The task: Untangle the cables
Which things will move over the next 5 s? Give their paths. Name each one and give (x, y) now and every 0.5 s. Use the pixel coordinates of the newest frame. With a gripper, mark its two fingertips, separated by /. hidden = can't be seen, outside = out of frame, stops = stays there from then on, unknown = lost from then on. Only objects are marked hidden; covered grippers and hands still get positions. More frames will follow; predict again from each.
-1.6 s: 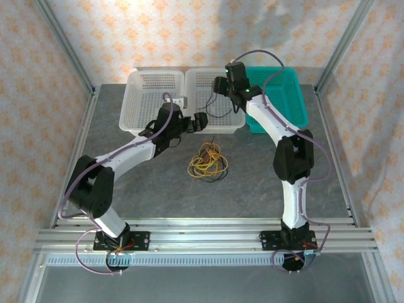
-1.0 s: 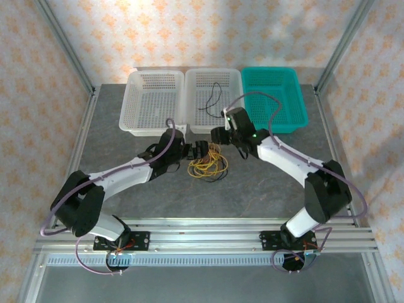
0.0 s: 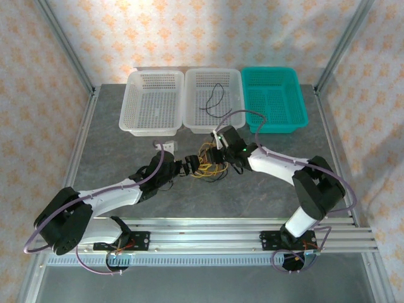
kinked yellow cable: (207, 157) (207, 156) (207, 155) (206, 153) (208, 149) (210, 145) (215, 138) (223, 132) (230, 128) (235, 122) (233, 116)
thin orange cable: (210, 155) (210, 155) (209, 155) (209, 154) (211, 152) (212, 152) (211, 152) (211, 150) (215, 145) (224, 139) (228, 135)
robot's right gripper: (209, 155)/(217, 152) (210, 152)/(214, 151) (211, 149)/(211, 149) (211, 146)/(211, 146) (214, 141)/(214, 141) (223, 131)/(223, 131) (239, 119)/(239, 119) (261, 108)/(261, 108) (288, 104)/(288, 104) (307, 103)/(307, 103) (298, 96)/(298, 96)

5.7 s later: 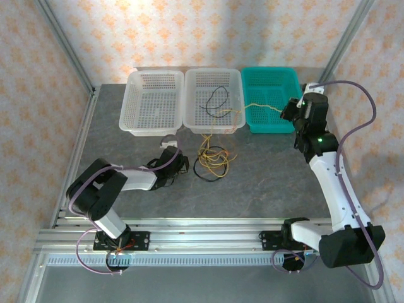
kinked yellow cable: (233, 116) (228, 118) (227, 119) (227, 120) (226, 125) (228, 130) (232, 131) (236, 129) (241, 127) (248, 123) (254, 120)
coiled yellow cable: (214, 160) (214, 160) (214, 160) (213, 159) (206, 159) (202, 160) (202, 161) (202, 161) (202, 161) (204, 161) (206, 161)
thin orange cable: (228, 136) (227, 138) (225, 138) (224, 139) (220, 141) (219, 143) (222, 143) (225, 143) (228, 142) (231, 141) (233, 140)
thick black cable: (210, 163) (210, 163) (210, 163) (209, 163) (204, 162) stops
robot's left gripper: (179, 161)/(186, 160) (181, 146)/(197, 147) (186, 144)/(199, 145) (188, 148)/(193, 148) (183, 149)/(183, 148) (179, 148)/(179, 148) (176, 150)/(177, 150) (165, 155)/(165, 155) (178, 153)/(178, 153) (189, 153)/(194, 153) (184, 141)/(201, 142)
robot's right gripper: (294, 101)/(294, 101) (284, 103)/(284, 103) (278, 106)/(278, 106) (284, 105)/(284, 105) (292, 108)/(292, 108) (303, 109)/(303, 109) (309, 111)/(309, 111) (321, 110)/(321, 110) (302, 98)/(302, 98) (303, 92)/(303, 92) (309, 87)/(309, 87)

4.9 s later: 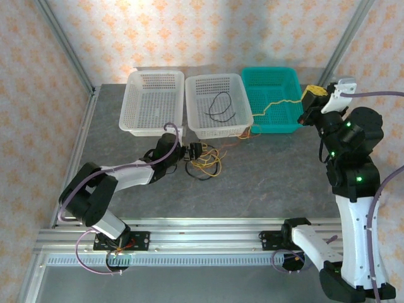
kinked yellow cable: (255, 120) (249, 122) (243, 124) (238, 125) (238, 124) (237, 123) (228, 99) (211, 85) (206, 93) (205, 104) (203, 116)
thin orange cable: (234, 140) (226, 144) (217, 148) (210, 151) (209, 151) (208, 152) (210, 155) (211, 150) (210, 150) (208, 151) (206, 152)
robot's left gripper: (183, 144)/(200, 145) (191, 134)/(206, 135) (189, 130)/(205, 129) (184, 123)/(200, 125) (208, 127)/(220, 136) (220, 130)/(224, 134) (221, 131)/(221, 131) (207, 117)/(207, 117) (201, 117)/(201, 117) (202, 117)/(202, 117) (201, 126)/(201, 126)
robot's right gripper: (309, 87)/(309, 87) (288, 98)/(288, 98) (289, 102)/(289, 102) (288, 103)/(288, 103) (281, 104)/(281, 104) (281, 103)/(281, 103) (281, 100)/(289, 98) (282, 106)/(296, 108) (224, 132)/(233, 133) (213, 128)/(222, 131) (216, 122)/(226, 126)

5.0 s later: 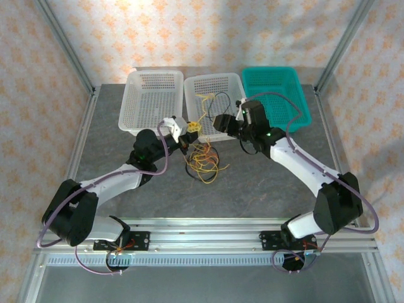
kinked yellow cable: (203, 116) (207, 117) (210, 117) (211, 116) (206, 112) (190, 103) (174, 98) (169, 97) (167, 95) (164, 93) (151, 88)
robot's left gripper: (201, 126)/(201, 126) (203, 124)/(204, 124) (204, 123)/(204, 123) (203, 122)/(204, 122) (201, 118)/(201, 118) (190, 105)/(190, 105) (179, 98)/(179, 98) (180, 105)/(180, 105) (180, 104)/(180, 104) (180, 105)/(180, 105) (156, 105)/(156, 105)
robot's right gripper: (216, 122)/(226, 126) (206, 132)/(215, 135) (205, 134)/(211, 137) (207, 138)/(211, 140) (211, 139)/(211, 139) (215, 145)/(215, 145) (219, 152)/(221, 152) (215, 131)/(225, 133) (193, 144)/(202, 144) (198, 144)/(208, 144) (213, 138)/(223, 139)

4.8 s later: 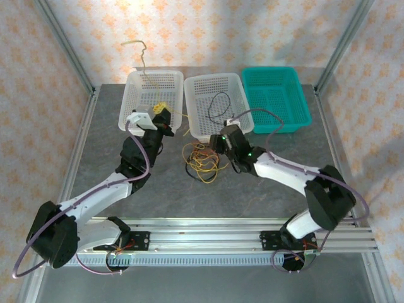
kinked yellow cable: (157, 89) (143, 86) (158, 86) (174, 85) (181, 92) (193, 94) (215, 85) (223, 82) (218, 92) (218, 98) (218, 94)
robot's left gripper: (165, 103)/(165, 103) (152, 108)/(152, 108) (161, 110)/(161, 110) (183, 108)/(183, 108) (191, 106)/(191, 106) (172, 98)/(187, 102) (156, 98)/(176, 109) (155, 98)/(175, 114) (154, 93)/(172, 107) (160, 96)/(169, 104) (168, 100)/(168, 100)
robot's right gripper: (214, 138)/(224, 139) (207, 134)/(217, 135) (210, 132)/(221, 132) (205, 129)/(215, 126) (202, 132)/(205, 130) (228, 116)/(228, 116) (258, 112)/(258, 112) (262, 111)/(262, 111) (263, 118)/(263, 118) stops

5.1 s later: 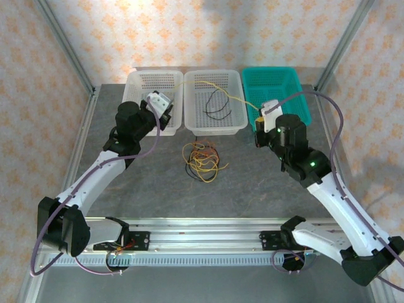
kinked yellow cable: (218, 93) (215, 81) (243, 76) (271, 72) (277, 81) (267, 91) (268, 95) (272, 98) stops
robot's left gripper: (171, 99)/(171, 100) (210, 109)/(211, 109) (235, 99)/(235, 99) (213, 94)/(228, 108) (201, 90)/(217, 95) (205, 100)/(222, 98) (207, 109)/(226, 108) (191, 114)/(211, 112) (171, 144)/(191, 142) (170, 157)/(181, 153) (178, 153)/(186, 152)
robot's right gripper: (260, 119)/(260, 119) (234, 106)/(234, 106) (235, 96)/(235, 96) (290, 101)/(290, 101) (298, 98)/(298, 98) (285, 99)/(286, 100) (280, 97)/(288, 99) (249, 101)/(258, 103) (214, 141)/(223, 140) (203, 146)/(211, 145) (205, 141)/(214, 140)

